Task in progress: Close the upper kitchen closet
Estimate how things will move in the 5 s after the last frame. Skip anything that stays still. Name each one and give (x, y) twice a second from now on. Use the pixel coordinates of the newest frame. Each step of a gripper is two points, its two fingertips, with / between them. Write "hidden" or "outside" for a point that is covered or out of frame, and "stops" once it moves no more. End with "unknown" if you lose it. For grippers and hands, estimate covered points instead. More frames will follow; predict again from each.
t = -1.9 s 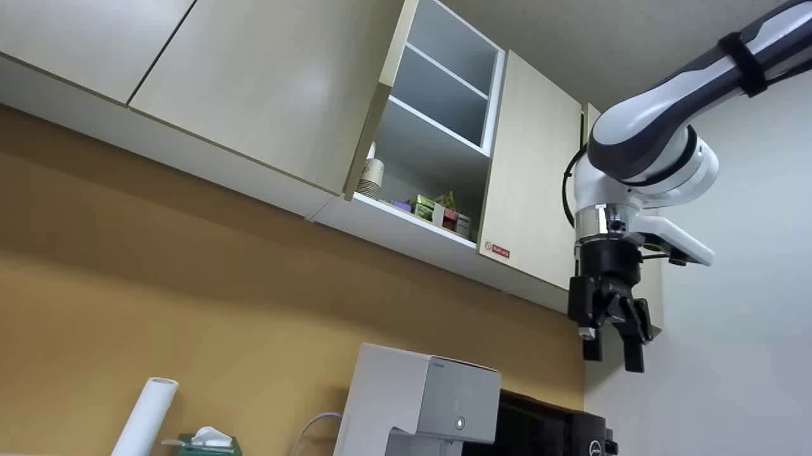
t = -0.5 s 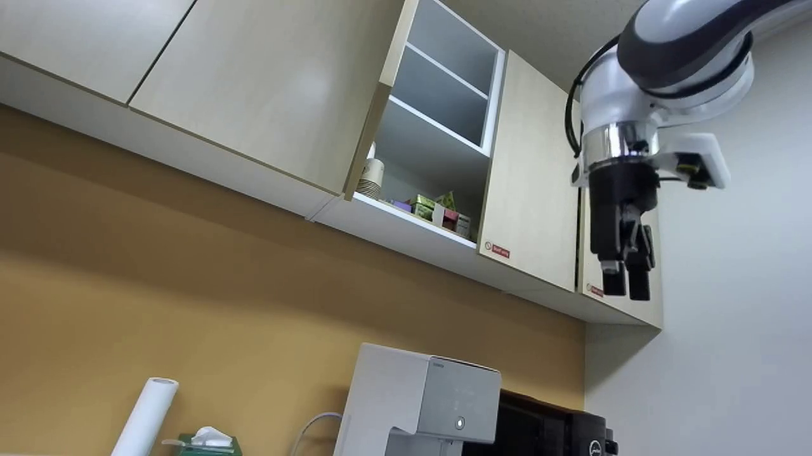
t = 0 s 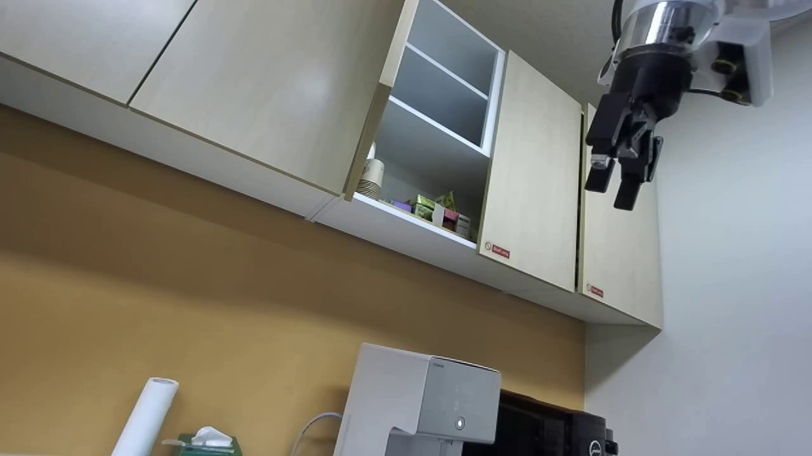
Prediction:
light wood cabinet door: (393, 41) (393, 41) (393, 41) (393, 41) (393, 41) (393, 41) (393, 41) (395, 41) (400, 42) (414, 44) (430, 48)
gripper: (619, 208)/(594, 193) (578, 193)/(555, 176) (503, 128)/(468, 104) (454, 93)/(409, 60) (445, 89)/(398, 55) (429, 89)/(379, 59) (402, 80)/(358, 61) (401, 68)/(381, 61) (411, 73)/(394, 66) (437, 87)/(422, 80) (472, 112)/(462, 105)

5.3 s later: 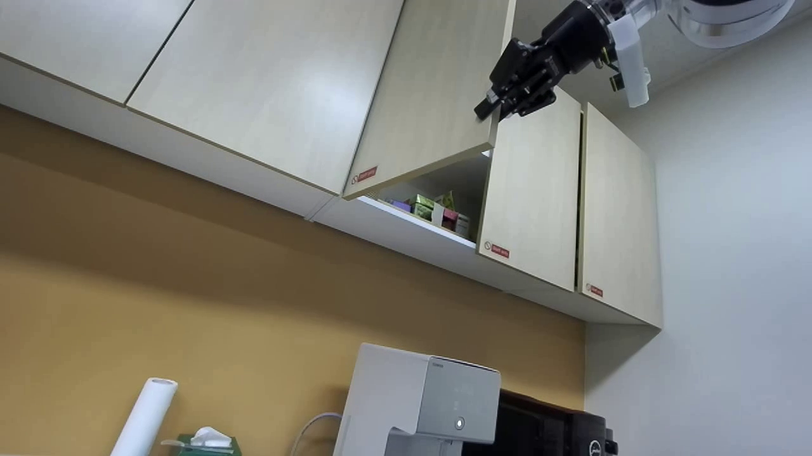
light wood cabinet door: (440, 52) (443, 53) (449, 57) (455, 63) (459, 69) (460, 71) (461, 75) (459, 82) (457, 87) (454, 93) (453, 96)
gripper: (486, 124)/(478, 117) (485, 123)/(477, 116) (498, 140)/(493, 132) (511, 162)/(510, 155) (514, 176)/(517, 171) (517, 181)/(520, 175) (516, 187)/(520, 181) (513, 199)/(518, 194) (509, 207)/(515, 203) (504, 212)/(510, 208) (488, 215)/(494, 212)

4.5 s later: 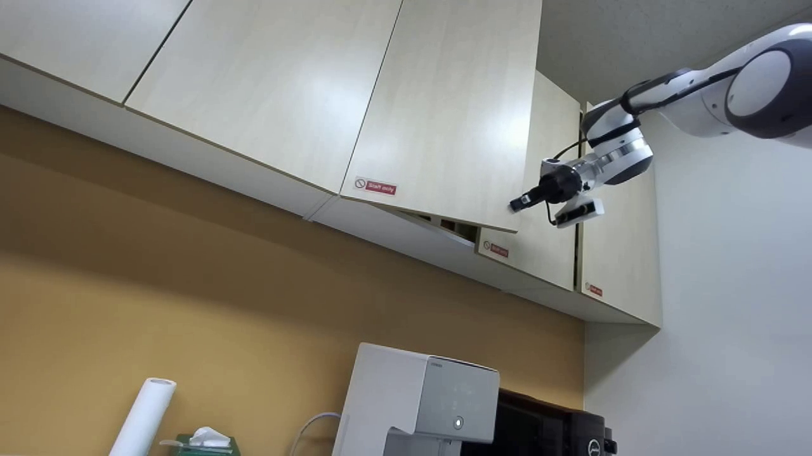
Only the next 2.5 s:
light wood cabinet door: (454, 92) (453, 96) (452, 99) (449, 102) (443, 108) (438, 113)
gripper: (504, 212)/(510, 208) (489, 215)/(494, 212) (487, 215)/(492, 212) (487, 213)/(496, 206) (497, 199)/(508, 189) (512, 193)/(519, 183)

